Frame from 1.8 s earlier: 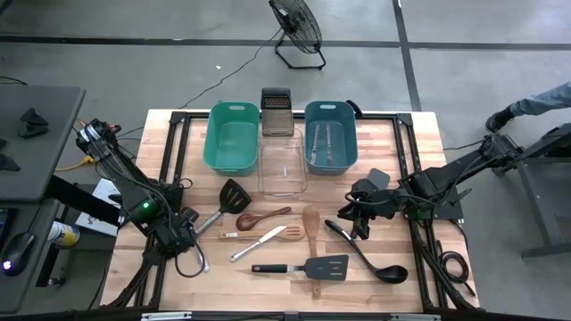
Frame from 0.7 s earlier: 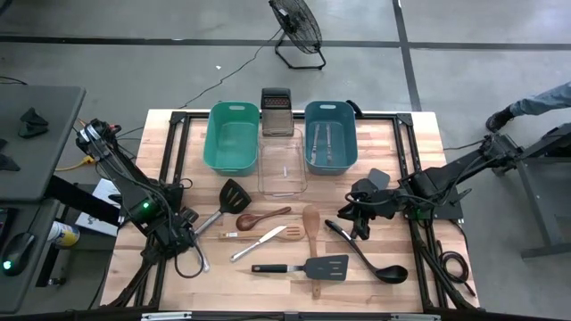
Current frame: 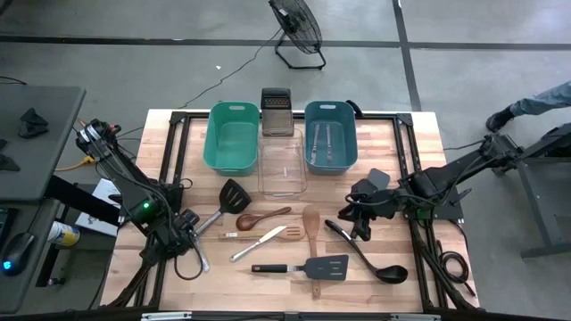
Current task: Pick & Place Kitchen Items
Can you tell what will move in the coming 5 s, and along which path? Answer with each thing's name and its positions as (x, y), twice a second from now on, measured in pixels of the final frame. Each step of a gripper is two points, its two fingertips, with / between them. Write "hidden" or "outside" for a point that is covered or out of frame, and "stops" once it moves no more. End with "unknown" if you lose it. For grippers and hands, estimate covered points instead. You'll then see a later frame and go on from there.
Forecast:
robot's left gripper: (185, 241)/(172, 254) (186, 235)/(167, 250) (192, 230)/(173, 244) (196, 229)/(178, 242) (198, 231)/(180, 244) (205, 240)/(188, 254) (207, 246)/(189, 260) (206, 240)/(189, 253) (205, 239)/(189, 250) (201, 242)/(193, 247) (199, 243)/(197, 245)
robot's right gripper: (338, 217)/(339, 215) (339, 219)/(339, 217) (340, 219)/(341, 217) (341, 219)/(341, 217) (341, 219)/(341, 216) (341, 219)/(341, 216) (340, 217)/(340, 215) (339, 223)/(339, 221) (340, 228)/(340, 226) stops

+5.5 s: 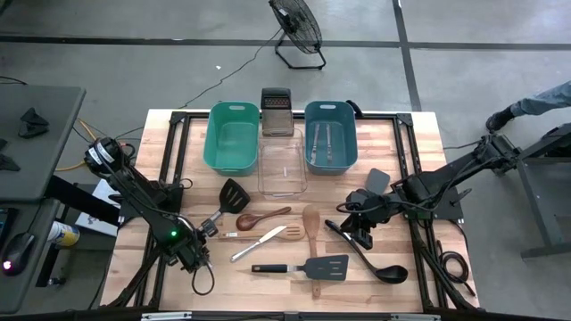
silver table knife: (198, 242) (201, 242) (218, 245) (256, 225) (295, 204) (296, 200) (297, 198) (297, 198) (297, 198) (297, 192) (298, 185)
robot's left gripper: (201, 244)/(199, 245) (203, 244)/(201, 245) (224, 246)/(222, 248) (263, 224)/(263, 227) (288, 200)/(288, 204) (289, 195)/(290, 198) stops
robot's right gripper: (341, 231)/(341, 228) (341, 231)/(341, 228) (341, 231)/(341, 228) (329, 230)/(329, 227) (318, 214)/(318, 210) (315, 205)/(314, 202) (303, 209)/(301, 194) (293, 209)/(291, 190) (285, 207)/(283, 192) (283, 197)/(283, 193) (284, 198)/(283, 194)

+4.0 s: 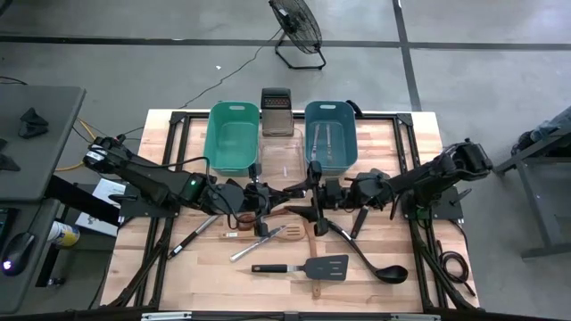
silver table knife: (297, 198) (297, 192) (298, 185) (298, 179) (321, 150) (329, 141) (329, 145) (325, 140) stops
robot's left gripper: (289, 195)/(289, 198) (289, 195)/(289, 198) (288, 193)/(289, 201) (277, 176)/(280, 189) (267, 170)/(271, 181) (256, 164)/(262, 175) (235, 146)/(242, 156) (234, 146)/(241, 156) (234, 153)/(239, 163) (242, 173)/(247, 183) (246, 221)/(255, 231)
robot's right gripper: (285, 207)/(283, 192) (283, 197)/(283, 193) (284, 198)/(283, 194) (296, 174)/(296, 171) (319, 142)/(320, 139) (324, 119)/(326, 117) (326, 124)/(328, 124) (325, 128)/(331, 127) (332, 120)/(337, 119) (341, 136)/(344, 133) (344, 158)/(347, 154)

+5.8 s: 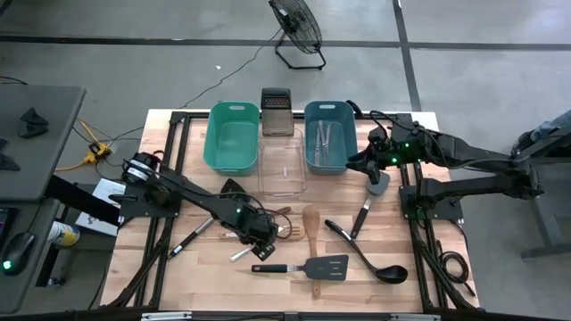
robot's left gripper: (251, 239)/(260, 248) (248, 239)/(256, 250) (249, 237)/(257, 248) (249, 237)/(257, 248) (247, 234)/(255, 245) (245, 235)/(252, 244) (246, 238)/(250, 243) (247, 240)/(249, 242) (246, 243)/(247, 245) (251, 245)/(252, 247) (254, 246)/(255, 248)

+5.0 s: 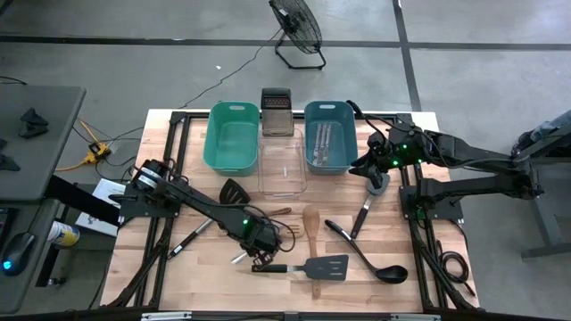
silver table knife: (260, 243) (281, 224) (301, 205) (312, 176) (318, 157) (318, 156) (319, 155) (324, 153) (325, 147) (332, 140) (339, 134)
robot's left gripper: (254, 246)/(255, 248) (268, 244)/(269, 245) (298, 215)/(299, 217) (317, 177)/(318, 179) (317, 160)/(318, 162) (317, 161)/(318, 163) (317, 161)/(318, 162) (318, 162)/(318, 162) (313, 156)/(314, 157) (270, 127)/(275, 135) (237, 114)/(242, 121)
robot's right gripper: (349, 171)/(350, 165) (349, 172)/(350, 167) (349, 190)/(348, 183) (335, 188)/(335, 179) (312, 182)/(314, 167) (299, 177)/(302, 166) (300, 173)/(301, 171) (301, 174)/(301, 174) (305, 168)/(305, 168) (314, 149)/(314, 149) (323, 136)/(323, 136)

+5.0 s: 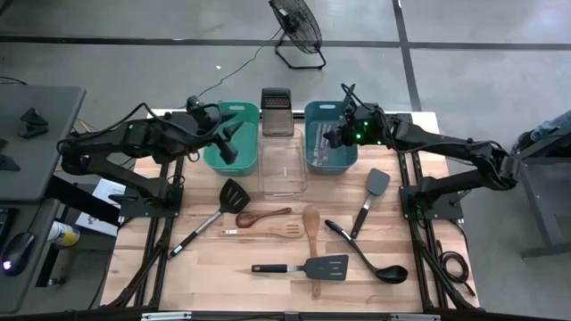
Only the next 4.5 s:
silver table knife: (339, 134) (322, 137) (324, 141) stops
robot's left gripper: (237, 114)/(242, 121) (229, 100)/(235, 108) (224, 103)/(229, 110) (225, 104)/(229, 111) (225, 104)/(229, 111) (225, 104)/(230, 111) (221, 103)/(226, 110) (220, 103)/(224, 110) (216, 105)/(220, 111) (210, 109)/(215, 115)
robot's right gripper: (323, 136)/(323, 136) (321, 133)/(321, 133) (330, 150)/(330, 150) (333, 154)/(333, 154) (331, 157)/(331, 157) (329, 160)/(329, 160) (328, 161)/(330, 161) (327, 154)/(334, 153) (341, 146)/(348, 144) (352, 167)/(359, 163)

